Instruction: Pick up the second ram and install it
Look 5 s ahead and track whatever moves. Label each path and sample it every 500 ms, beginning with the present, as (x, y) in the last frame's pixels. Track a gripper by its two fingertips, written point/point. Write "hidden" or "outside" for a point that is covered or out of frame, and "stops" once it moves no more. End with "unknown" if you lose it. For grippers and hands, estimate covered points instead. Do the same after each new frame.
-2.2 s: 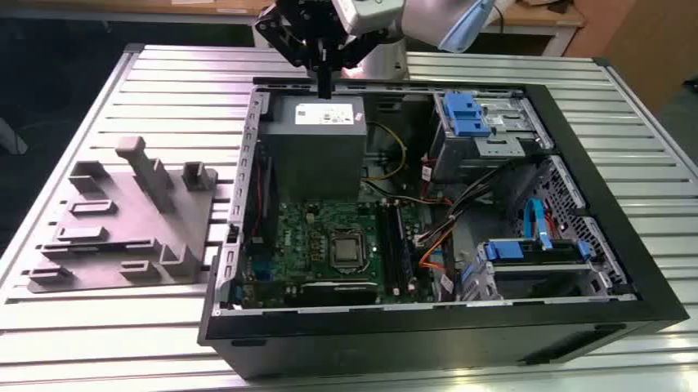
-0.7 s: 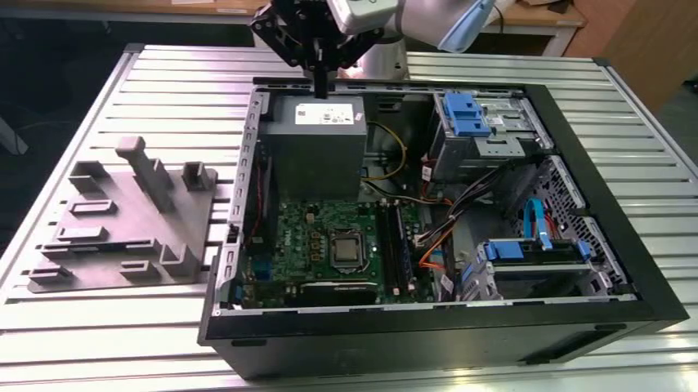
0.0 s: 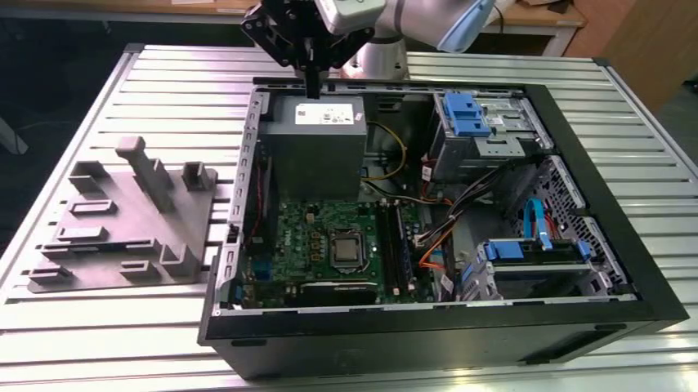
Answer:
gripper: (314, 104)/(314, 104) (307, 104)/(307, 104) (299, 104)/(299, 104) (291, 104)/(291, 104) (282, 105)/(282, 105) (274, 105)/(274, 105) (266, 105)/(265, 105) (257, 105)/(257, 105) (246, 105)/(246, 105) (234, 106)/(234, 106) (221, 106)/(220, 106)

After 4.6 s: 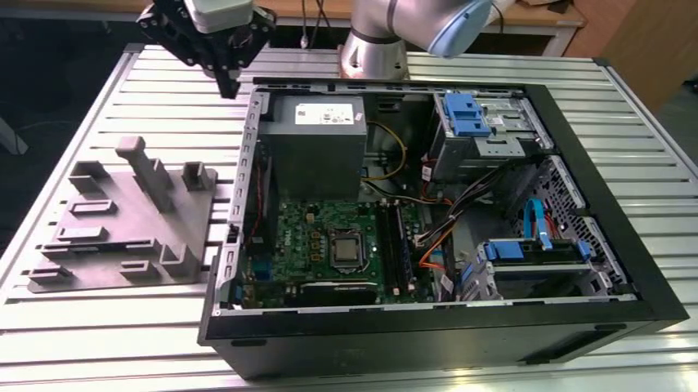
gripper: (231, 106)/(231, 106) (218, 106)/(218, 106) (205, 107)/(205, 107) (193, 108)/(193, 108) (181, 108)/(181, 108) (168, 109)/(168, 109) (156, 109)/(156, 109) (147, 110)/(147, 110) (139, 111)/(139, 111) (131, 113)/(130, 113) (123, 116)/(123, 116)

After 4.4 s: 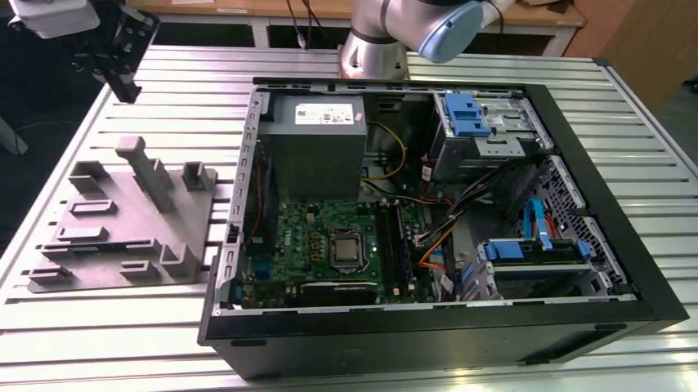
gripper: (132, 112)/(132, 112) (124, 116)/(124, 116) (119, 120)/(119, 120) (116, 124)/(116, 124) (113, 129)/(112, 129) (108, 133)/(108, 133) (104, 137)/(104, 137) (100, 141)/(100, 141) (96, 144)/(95, 144) (92, 148)/(91, 148) (88, 151)/(88, 151)

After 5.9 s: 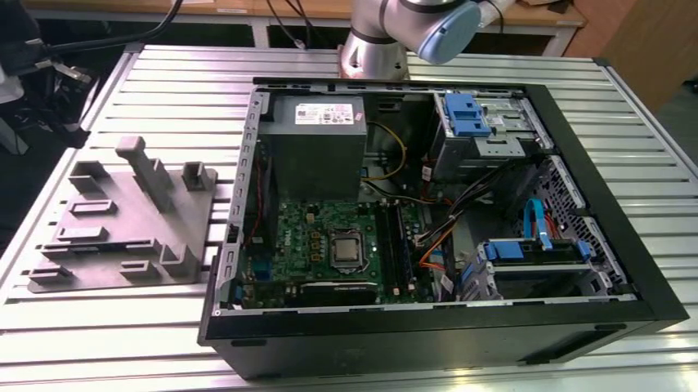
gripper: (83, 158)/(83, 158) (79, 161)/(79, 161) (73, 164)/(73, 164) (69, 170)/(69, 170) (68, 177)/(68, 177) (67, 186)/(67, 186) (66, 195)/(66, 195) (68, 202)/(68, 202) (70, 206)/(70, 206) stops

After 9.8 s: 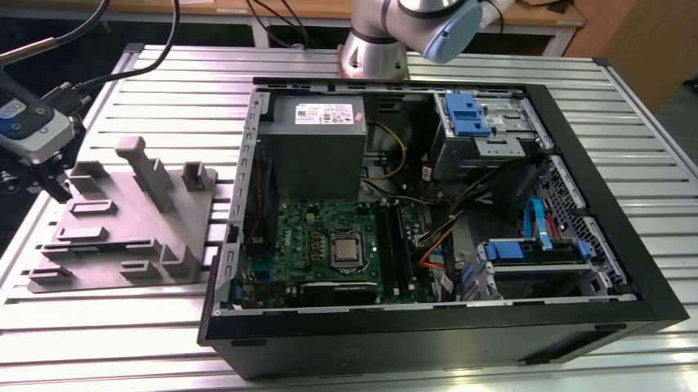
gripper: (69, 210)/(69, 210) (69, 211)/(69, 211) (69, 212)/(69, 212) (69, 213)/(69, 213) (69, 214)/(69, 214) (69, 215)/(69, 215) (70, 216)/(69, 216) (72, 218)/(72, 218) (75, 219)/(74, 219) (77, 221)/(77, 221) (80, 224)/(79, 224)

